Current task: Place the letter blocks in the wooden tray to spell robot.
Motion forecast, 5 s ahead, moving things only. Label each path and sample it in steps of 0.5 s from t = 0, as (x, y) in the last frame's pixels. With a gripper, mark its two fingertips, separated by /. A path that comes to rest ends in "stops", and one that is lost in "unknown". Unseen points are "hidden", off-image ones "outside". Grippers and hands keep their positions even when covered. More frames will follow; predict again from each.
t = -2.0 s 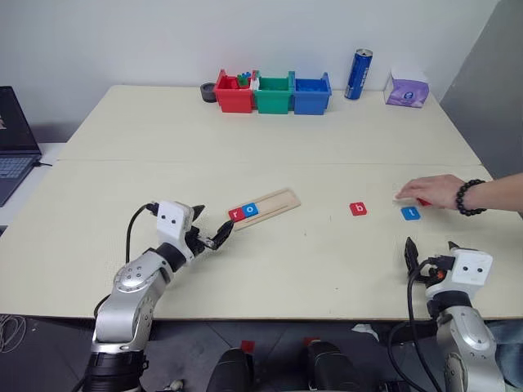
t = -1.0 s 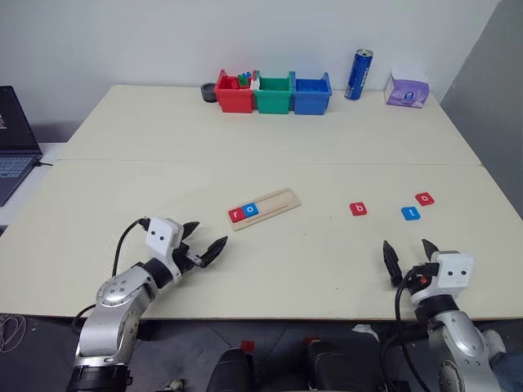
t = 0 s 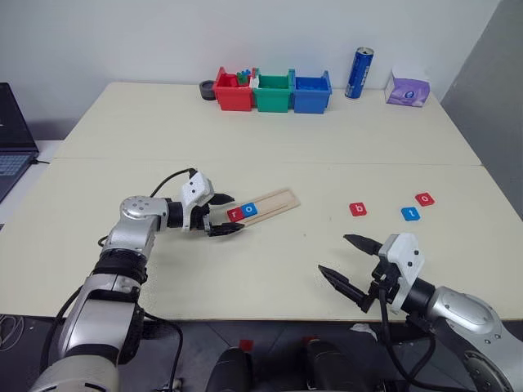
wooden tray: (264, 209) (264, 209) (266, 211) (278, 226) (308, 254) (324, 264) stops
red letter r block: (236, 215) (236, 215) (238, 216) (249, 226) (275, 249) (289, 258) stops
blue letter o block: (250, 210) (250, 210) (252, 212) (265, 224) (294, 250) (309, 259) stops
red letter b block: (358, 209) (358, 209) (358, 209) (358, 209) (358, 209) (358, 209) (358, 209) (358, 209) (359, 209) (360, 210) (399, 254)
left gripper: (235, 199)/(245, 225) (236, 203)/(244, 229) (238, 205)/(244, 231) (250, 217)/(253, 243) (279, 238)/(277, 268) (286, 243)/(285, 273) (267, 232)/(271, 264) (248, 222)/(257, 255) (243, 234)/(250, 269) (239, 239)/(247, 276) (251, 244)/(255, 283)
right gripper: (318, 265)/(343, 236) (315, 266)/(340, 236) (316, 267)/(341, 237) (332, 276)/(356, 244) (363, 292)/(387, 261) (365, 286)/(389, 257) (360, 256)/(388, 234) (355, 225)/(387, 212) (353, 218)/(376, 207) (353, 215)/(366, 203) (392, 260)/(407, 252)

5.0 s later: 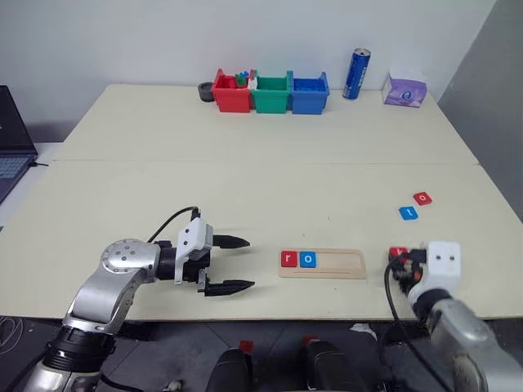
red letter b block: (399, 254) (398, 269) (398, 269) (398, 268) (390, 264) (361, 254) (346, 257) (331, 260) stops
left gripper: (251, 244)/(255, 283) (258, 243)/(261, 282) (260, 245)/(263, 284) (261, 246)/(264, 285) (260, 245)/(263, 283) (254, 245)/(259, 283) (252, 248)/(257, 286) stops
right gripper: (392, 260)/(407, 252) (387, 269)/(409, 262) (390, 275)/(409, 254) (392, 280)/(404, 253) (384, 273)/(389, 255) (359, 264)/(362, 245) (344, 266)/(346, 247) (329, 268)/(330, 250) (328, 276)/(328, 242) (338, 269)/(342, 242) (343, 262)/(345, 255)

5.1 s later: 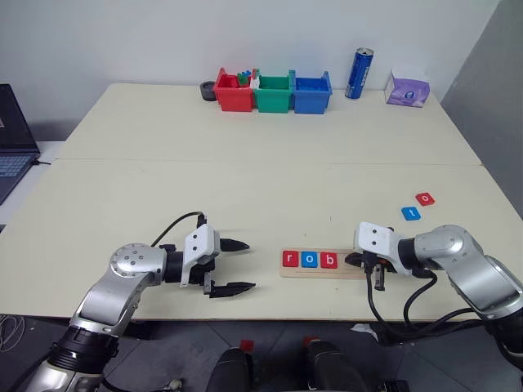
red letter b block: (329, 261) (324, 260) (319, 259) stops
red letter o block: (424, 199) (424, 199) (424, 199) (424, 199) (424, 199) (423, 202) (409, 217) (392, 254) (389, 260) (387, 265) (387, 266)
right gripper: (344, 261)/(346, 257) (332, 261)/(333, 257) (333, 257)/(336, 247) (352, 240)/(360, 222) (404, 191)/(427, 177) (409, 202)/(428, 193) (398, 221)/(417, 210) (386, 261)/(404, 246) (387, 270)/(406, 247) (386, 278)/(403, 248) (382, 281)/(386, 252)

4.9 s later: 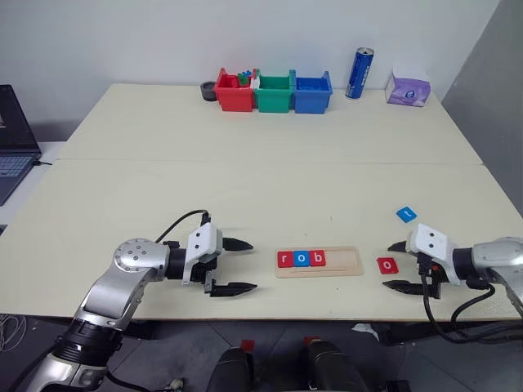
red letter o block: (387, 265) (377, 263) (356, 256) (340, 256) (337, 256) (335, 257) (335, 257) (335, 257) (330, 258) stops
right gripper: (382, 283)/(387, 249) (374, 273)/(376, 253) (355, 266)/(357, 247) (339, 265)/(339, 247) (337, 264)/(336, 247) (335, 269)/(332, 234) (346, 258)/(346, 247) (345, 259)/(346, 256) (337, 261)/(338, 257) (345, 238)/(346, 236) (346, 247)/(347, 244)

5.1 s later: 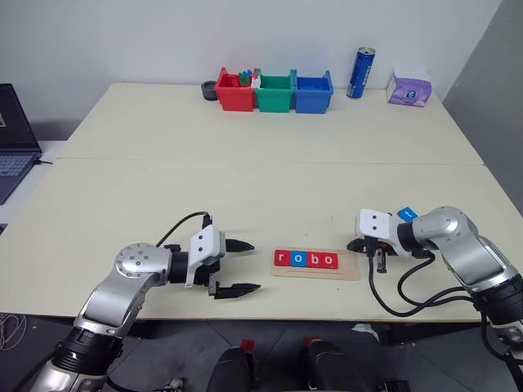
blue letter t block: (406, 214) (406, 214) (407, 214) (409, 221) (409, 240) (402, 260) (400, 264) (400, 264) (399, 264) (391, 264) (355, 260)
right gripper: (346, 248)/(347, 245) (365, 234)/(375, 227) (388, 217)/(410, 205) (396, 222)/(417, 214) (398, 241)/(416, 233) (388, 247)/(417, 238) (384, 242)/(418, 229) (386, 263)/(406, 238) (391, 279)/(399, 253) (384, 272)/(388, 255) (350, 269)/(351, 250)

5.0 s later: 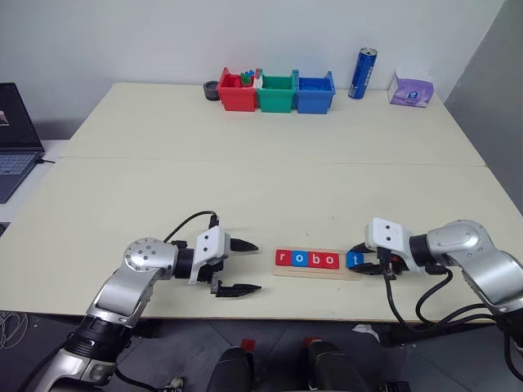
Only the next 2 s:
blue letter t block: (355, 260) (351, 261) (347, 260) stops
right gripper: (350, 269)/(351, 250) (345, 271)/(346, 250) (340, 272)/(341, 248) (340, 276)/(341, 242) (348, 276)/(355, 242)

